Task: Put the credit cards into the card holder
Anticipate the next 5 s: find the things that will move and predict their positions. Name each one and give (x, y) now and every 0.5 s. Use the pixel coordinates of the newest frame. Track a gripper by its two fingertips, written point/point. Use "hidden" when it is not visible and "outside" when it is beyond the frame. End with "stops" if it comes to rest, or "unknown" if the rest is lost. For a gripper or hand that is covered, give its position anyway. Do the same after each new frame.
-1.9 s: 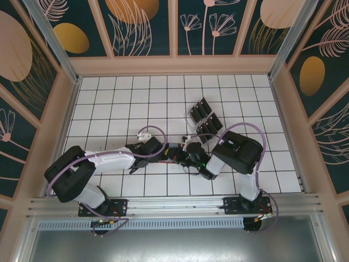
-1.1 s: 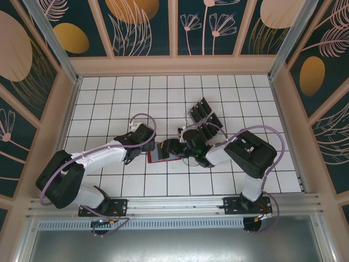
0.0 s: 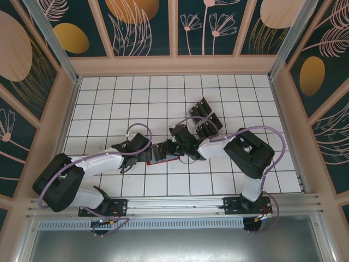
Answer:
robot's left gripper: (128, 153)/(146, 152) (129, 153)/(147, 152) (128, 147)/(148, 146) (126, 152)/(145, 152) (125, 155)/(144, 155) (125, 155)/(144, 155) (125, 155)/(144, 155) (125, 155)/(144, 155) (121, 149)/(141, 148) (121, 145)/(141, 143) (121, 153)/(140, 152)
robot's right gripper: (162, 149)/(164, 149) (157, 149)/(162, 150) (159, 149)/(166, 149) (160, 152)/(164, 152) (159, 154)/(162, 154) (158, 153)/(162, 153) (158, 153)/(162, 153) (157, 154)/(160, 154) (154, 153)/(157, 153) (156, 147)/(161, 147) (158, 151)/(162, 151)

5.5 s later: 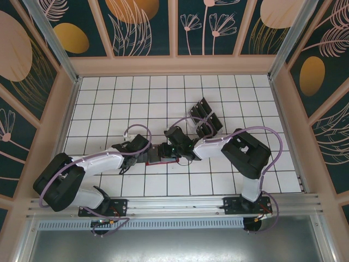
robot's left gripper: (123, 154)/(142, 153) (123, 154)/(142, 153) (123, 154)/(142, 153) (126, 144)/(145, 143) (130, 145)/(149, 144) (131, 146)/(150, 145) (131, 146)/(150, 145) (133, 144)/(152, 143) (133, 144)/(152, 143) (133, 145)/(152, 143) (133, 149)/(152, 147)
robot's right gripper: (159, 152)/(162, 152) (158, 152)/(159, 152) (155, 152)/(159, 152) (161, 146)/(168, 146) (165, 148)/(172, 147) (165, 146)/(173, 145) (164, 142)/(172, 141) (165, 143)/(173, 141) (165, 143)/(173, 141) (163, 146)/(170, 144) (159, 146)/(167, 145)

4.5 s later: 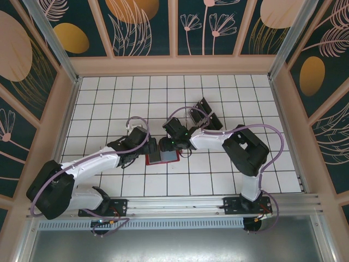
robot's left gripper: (133, 145)/(152, 143) (133, 149)/(152, 147) (140, 153)/(158, 153) (144, 153)/(162, 154) (144, 154)/(162, 154) (141, 156)/(159, 156) (140, 156)/(158, 156) (133, 152)/(151, 150) (129, 151)/(147, 147) (132, 151)/(150, 148) (128, 151)/(147, 148)
robot's right gripper: (163, 146)/(170, 144) (159, 145)/(167, 145) (159, 145)/(167, 146) (159, 145)/(166, 146) (159, 145)/(166, 146) (160, 143)/(167, 144) (162, 146)/(169, 147) (152, 142)/(159, 143) (146, 146)/(154, 147) (164, 130)/(172, 130) (195, 131)/(202, 130)

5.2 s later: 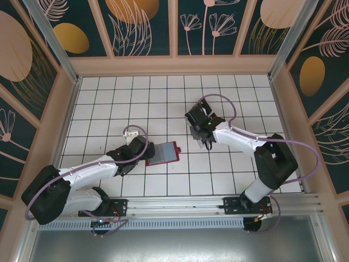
black credit card: hidden hidden hidden hidden (168, 141) (165, 146) (169, 151) (169, 150) (168, 148) (167, 147) (165, 150)
robot's left gripper: (130, 149)/(149, 146) (131, 148)/(150, 146) (132, 148)/(151, 145) (133, 148)/(151, 146) (131, 148)/(150, 146) (131, 150)/(149, 148) (132, 152)/(151, 151) (131, 155)/(150, 154) stops
robot's right gripper: (198, 131)/(205, 130) (200, 135)/(205, 134) (202, 135)/(203, 135) (199, 132)/(199, 132) (179, 132)/(179, 132) (167, 147)/(168, 147) (172, 151)/(172, 151) (172, 151)/(172, 151) (174, 148)/(174, 148) (171, 148)/(171, 148) (169, 150)/(169, 150)

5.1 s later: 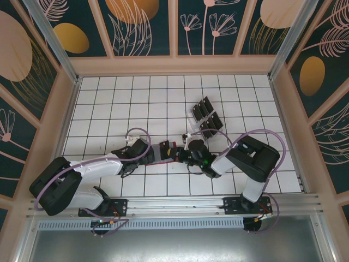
robot's left gripper: (130, 156)/(148, 153) (130, 156)/(148, 153) (130, 156)/(148, 154) (130, 156)/(148, 153) (130, 156)/(148, 154) (129, 156)/(148, 154) (129, 156)/(148, 154) (129, 156)/(148, 154) (128, 154)/(147, 151) (124, 154)/(143, 149) (122, 161)/(140, 156)
robot's right gripper: (169, 151)/(169, 151) (167, 151)/(168, 151) (167, 152)/(167, 152) (169, 153)/(169, 153) (168, 153)/(168, 153) (167, 154)/(167, 154) (168, 154)/(168, 154) (164, 154)/(164, 154) (159, 150)/(163, 152) (159, 144)/(166, 145) (161, 146)/(165, 146)

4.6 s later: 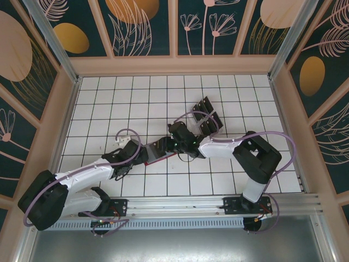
red card holder: (159, 151) (158, 151) (158, 151) (158, 152) (159, 152) (159, 152) (159, 152) (159, 152) (159, 152) (159, 152) (165, 147)
black credit card: (160, 148) (159, 148) (156, 150) (152, 153) (152, 152) (153, 151) (153, 151) (153, 151) (153, 151) (153, 151) (158, 147)
robot's left gripper: (124, 157)/(142, 152) (122, 161)/(140, 155) (121, 161)/(140, 155) (121, 160)/(140, 155) (124, 155)/(142, 151) (125, 147)/(143, 142) (124, 148)/(143, 143) (125, 152)/(144, 148) stops
robot's right gripper: (160, 144)/(167, 144) (161, 146)/(165, 146) (160, 147)/(162, 147) (155, 150)/(156, 150) (155, 151)/(161, 151) (156, 148)/(162, 148) (158, 150)/(162, 150) (153, 147)/(156, 148) (153, 151)/(158, 152) (158, 160)/(163, 160) (165, 153)/(170, 153)

